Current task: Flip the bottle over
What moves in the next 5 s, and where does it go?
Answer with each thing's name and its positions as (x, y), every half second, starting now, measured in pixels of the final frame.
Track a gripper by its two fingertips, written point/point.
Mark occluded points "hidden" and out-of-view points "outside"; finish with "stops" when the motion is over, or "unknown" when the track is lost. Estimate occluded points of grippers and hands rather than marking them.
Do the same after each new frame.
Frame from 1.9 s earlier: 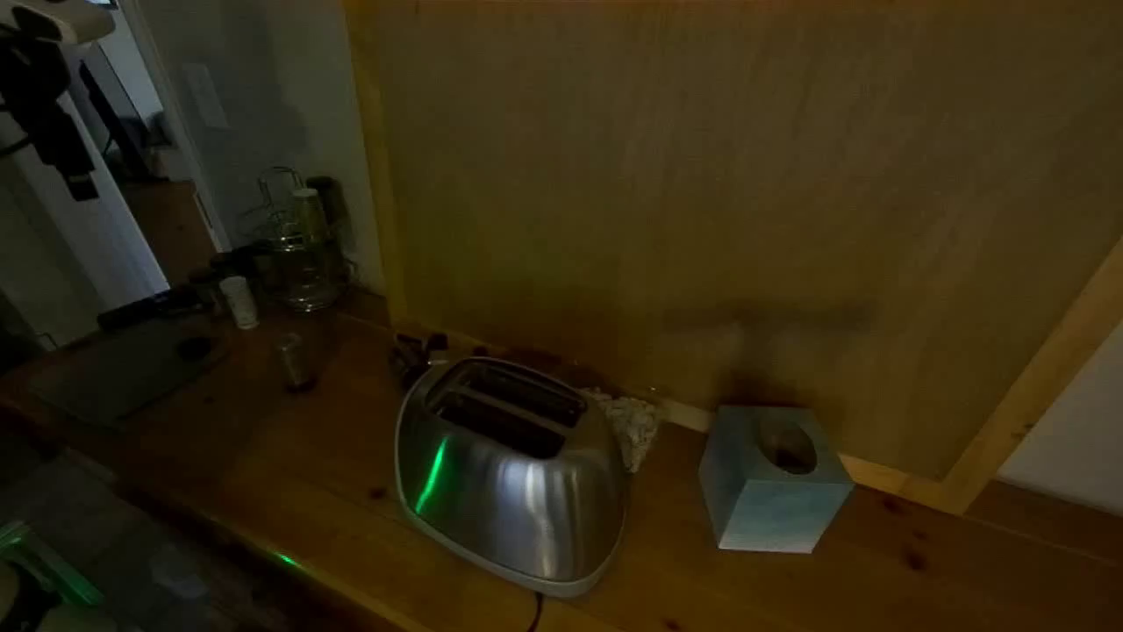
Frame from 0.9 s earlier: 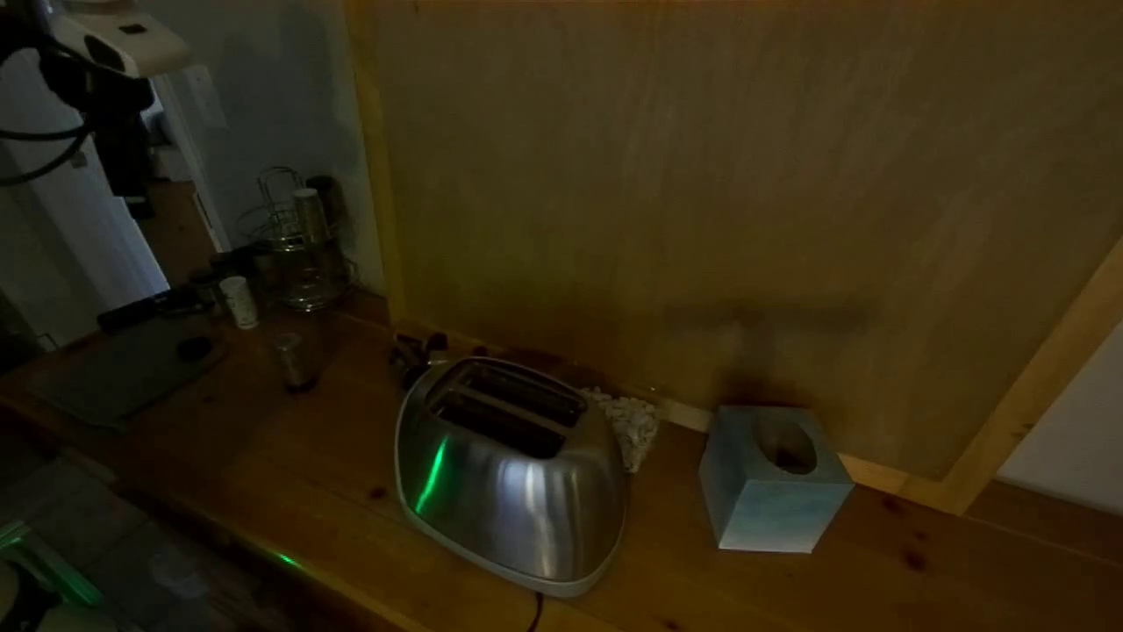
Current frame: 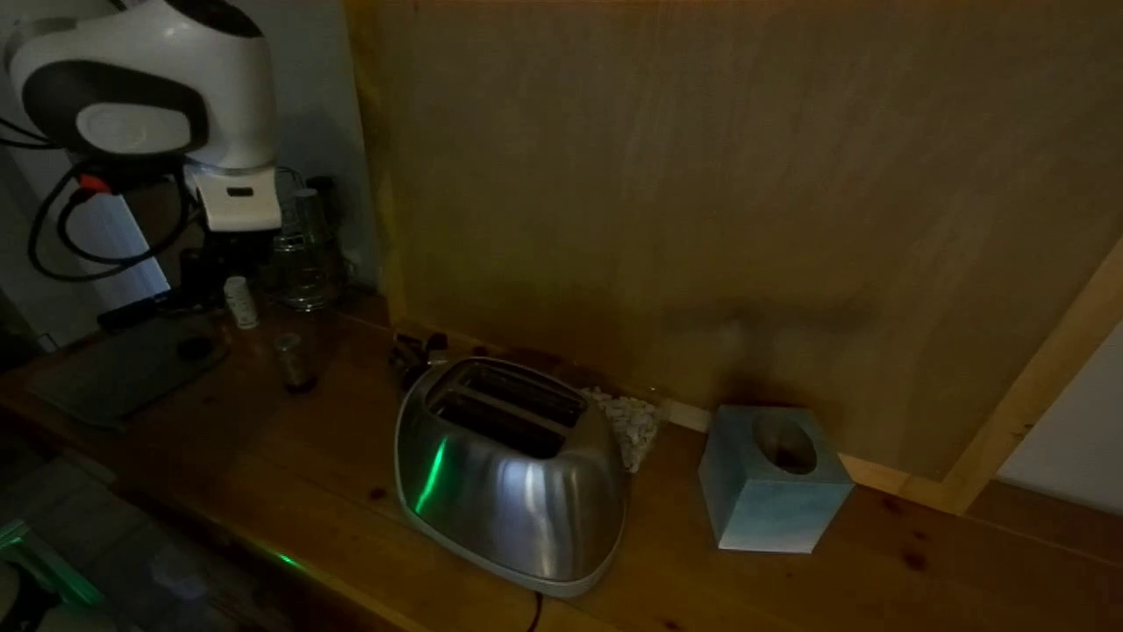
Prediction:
gripper: (216, 302)/(258, 264) (240, 339)/(288, 304) (246, 359)/(297, 327) (258, 364)/(311, 336) (265, 362)/(319, 337) (270, 365)/(324, 342) (274, 373)/(328, 351) (279, 379)/(332, 358) (281, 379)/(332, 359) (277, 381)/(327, 363) (290, 379)/(317, 369)

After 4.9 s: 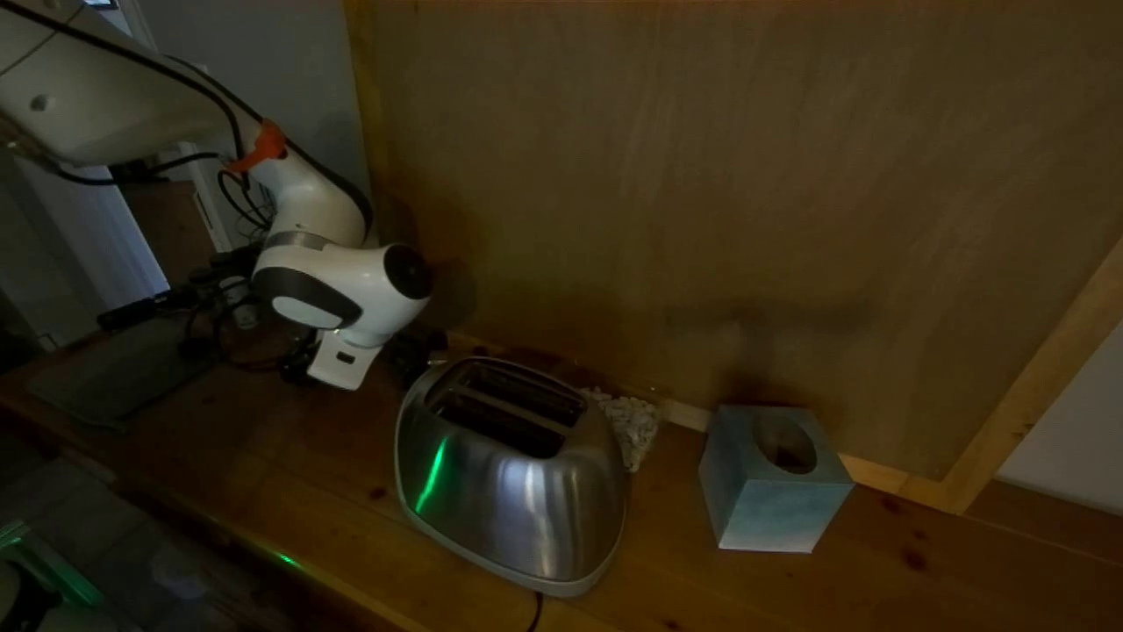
gripper: (289, 379)/(317, 369) (285, 380)/(312, 371) (266, 374)/(294, 367) (290, 384)/(318, 376) (307, 381)/(333, 371) (319, 372)/(344, 362) (312, 376)/(359, 359) (316, 376)/(362, 355) (324, 377)/(366, 351) (323, 379)/(364, 349) (316, 389)/(359, 360)

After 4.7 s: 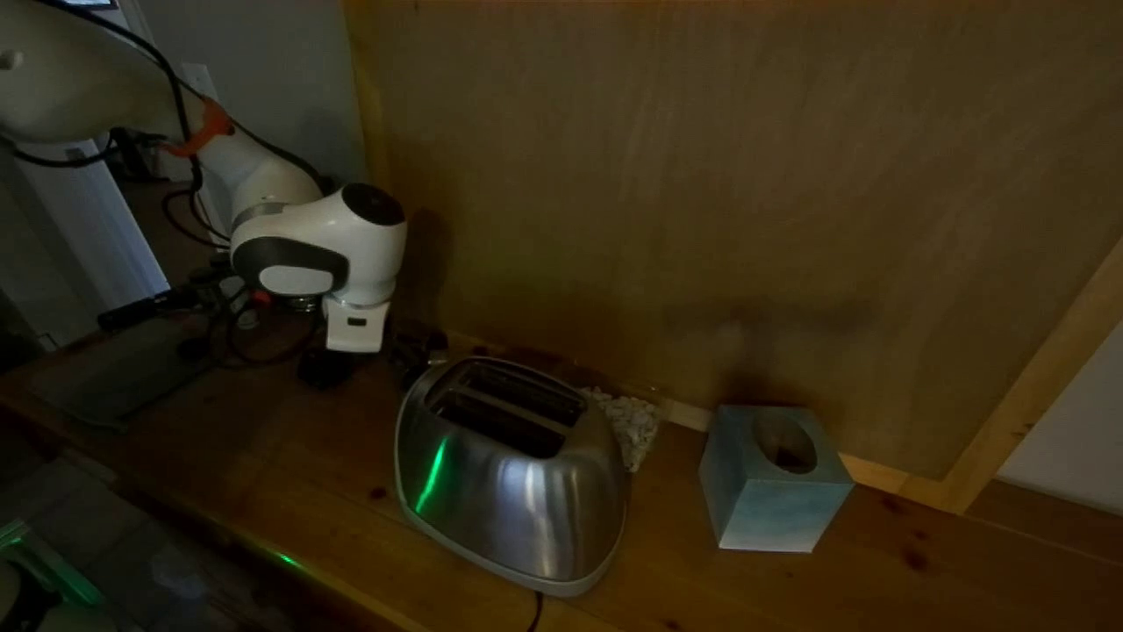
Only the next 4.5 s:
gripper: (319, 386)/(361, 357) (317, 390)/(357, 364) (323, 387)/(359, 365) (332, 384)/(355, 370) (328, 380)/(350, 366) (308, 367)/(332, 352) (300, 359)/(324, 345) (291, 353)/(317, 339) (288, 352)/(316, 337) (275, 348)/(326, 322)

